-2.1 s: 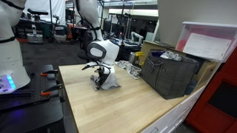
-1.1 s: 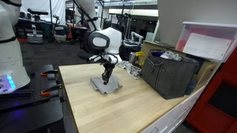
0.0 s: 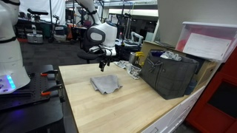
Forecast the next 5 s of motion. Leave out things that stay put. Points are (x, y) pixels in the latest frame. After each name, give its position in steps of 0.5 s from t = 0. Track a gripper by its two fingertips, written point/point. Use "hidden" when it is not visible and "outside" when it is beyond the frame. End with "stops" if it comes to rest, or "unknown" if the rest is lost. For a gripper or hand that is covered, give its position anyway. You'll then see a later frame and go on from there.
grey cloth: (106, 84) (106, 84) (106, 84) (106, 84) (106, 84) (106, 83) (106, 83) (106, 83) (105, 82) (104, 80) (103, 77)
gripper: (103, 71)/(108, 66) (99, 74)/(105, 69) (99, 79)/(106, 75) (100, 81)/(109, 79) (99, 80)/(107, 78) (97, 77)/(105, 75) (102, 72)/(110, 69) (104, 78)/(113, 75) (99, 84)/(107, 82) (98, 80)/(105, 78) (100, 76)/(107, 74)

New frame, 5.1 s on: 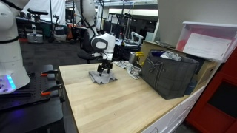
grey cloth: (102, 77) (102, 77) (102, 77) (102, 77) (103, 76) (101, 76) (98, 72) (99, 72) (100, 72) (100, 72) (102, 71)
gripper: (101, 76)/(108, 73) (97, 71)/(105, 69) (90, 73)/(98, 70) (91, 80)/(99, 76) (97, 81)/(101, 79) (95, 78)/(96, 78) (93, 71)/(94, 71) (96, 69)/(97, 69) (100, 71)/(101, 71) (101, 71)/(102, 71) (103, 69)/(104, 69)

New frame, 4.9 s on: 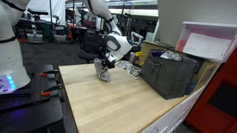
grey cloth: (102, 71) (103, 71) (102, 73) (104, 74) (108, 75) stops
gripper: (103, 69)/(104, 70) (104, 70)/(105, 70) (100, 77)/(100, 78) (103, 77)/(103, 78) (111, 71)/(113, 74) (116, 65)/(124, 69) (108, 57)/(117, 59) (95, 60)/(104, 61) (95, 64)/(102, 63) (103, 66)/(106, 64) (109, 66)/(111, 63)

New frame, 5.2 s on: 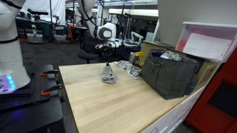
gripper: (108, 66)/(110, 62) (107, 68)/(108, 64) (109, 71)/(109, 68) (110, 72)/(110, 71) (111, 75)/(111, 75) (114, 72)/(114, 72) (118, 71)/(118, 71) (121, 73)/(123, 70) (107, 62)/(109, 59) (101, 65)/(103, 62) (105, 72)/(108, 68)

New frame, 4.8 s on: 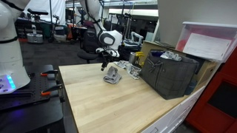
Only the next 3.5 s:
grey cloth: (112, 76) (112, 76) (113, 78) (117, 80) stops
gripper: (103, 70)/(105, 67) (108, 72)/(111, 68) (110, 77)/(113, 73) (116, 80)/(118, 75) (114, 71)/(116, 66) (103, 55)/(102, 52) (93, 44)/(90, 41) (93, 37)/(89, 35)

